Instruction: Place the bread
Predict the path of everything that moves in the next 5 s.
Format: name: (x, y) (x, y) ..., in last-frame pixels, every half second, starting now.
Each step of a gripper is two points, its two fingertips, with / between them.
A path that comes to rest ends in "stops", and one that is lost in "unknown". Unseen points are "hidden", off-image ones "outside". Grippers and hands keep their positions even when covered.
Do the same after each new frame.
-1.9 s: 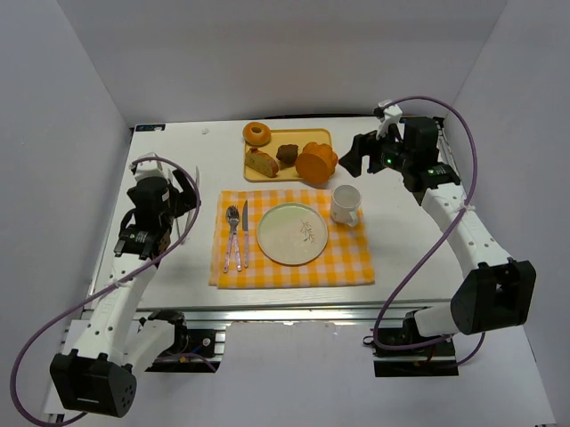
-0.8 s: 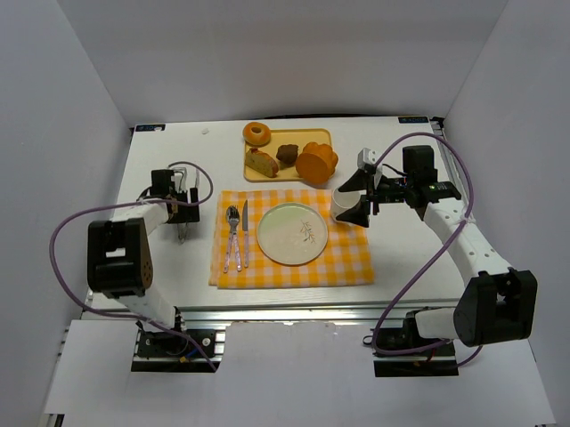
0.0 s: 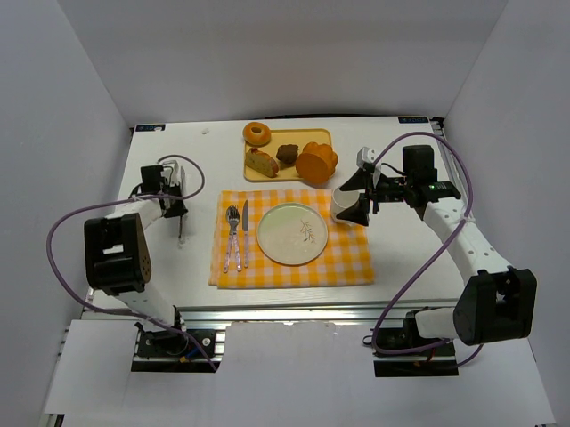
metal tongs: (181, 201) (217, 163) (228, 157) (236, 157) (237, 160) (235, 163) (234, 163) (233, 166) (247, 194) (260, 221) (261, 230)
slice of bread: (261, 163) (261, 163) (261, 163) (261, 163) (261, 163) (260, 164) (261, 162) (265, 159) (284, 188) (299, 218) (296, 233)
robot's left gripper: (183, 211)/(185, 211) (213, 170)/(221, 166) (227, 164)/(237, 158) (232, 165)/(242, 160) (234, 167)/(245, 163) (231, 172)/(240, 169) (235, 169)/(238, 168) (233, 162)/(237, 161) (247, 204)/(250, 204) (261, 224)/(264, 224) (256, 238)/(264, 238)

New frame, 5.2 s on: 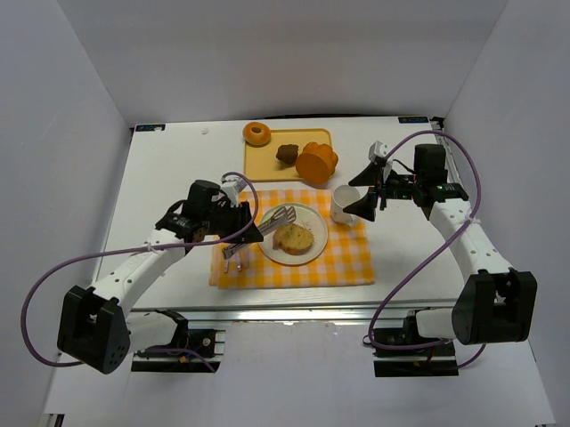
metal tongs: (260, 231) (259, 213) (255, 167) (259, 161) (262, 162) (263, 160) (264, 162) (264, 165) (266, 168) (265, 167) (253, 161)
dark brown croissant: (287, 154) (287, 154) (287, 154) (287, 154) (287, 154) (287, 154) (287, 154) (287, 154) (286, 153) (287, 153) (274, 142)
robot's left gripper: (255, 238)/(263, 238) (254, 219)/(262, 219) (252, 174)/(258, 169) (257, 170)/(264, 162) (259, 173)/(266, 165) (262, 171)/(268, 163) (261, 174)/(268, 166) (261, 176)/(268, 168) (266, 176)/(270, 171) (265, 173)/(268, 169) (252, 166)/(255, 162)

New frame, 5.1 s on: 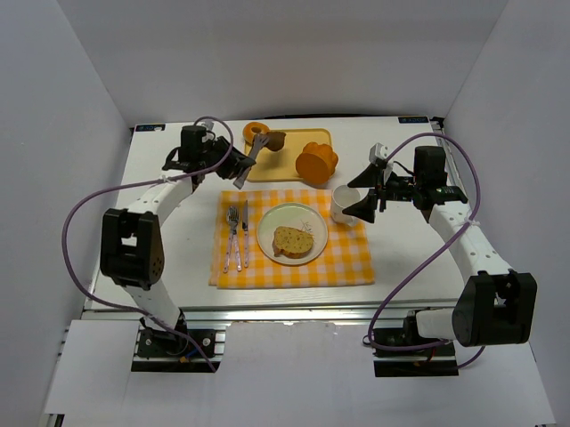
metal tongs: (251, 160) (243, 192) (246, 221) (255, 233) (255, 228) (256, 227) (250, 224) (225, 212) (187, 198) stops
dark brown croissant: (273, 141) (275, 166) (286, 197) (296, 217) (295, 217) stops
robot's left gripper: (251, 167)/(254, 163) (240, 195)/(243, 192) (249, 233)/(253, 231) (252, 240)/(257, 239) (252, 235)/(258, 233) (250, 236)/(260, 232) (246, 233)/(257, 229) (229, 223)/(234, 221) (186, 207)/(188, 208) (178, 212)/(184, 213) (171, 208)/(196, 208)
robot's right gripper: (342, 210)/(347, 185) (342, 213)/(347, 188) (343, 213)/(348, 188) (345, 212)/(350, 185) (345, 213)/(350, 186) (345, 213)/(350, 187) (345, 213)/(350, 187) (345, 213)/(350, 187) (345, 214)/(350, 188) (346, 216)/(350, 189) (348, 205)/(360, 184)

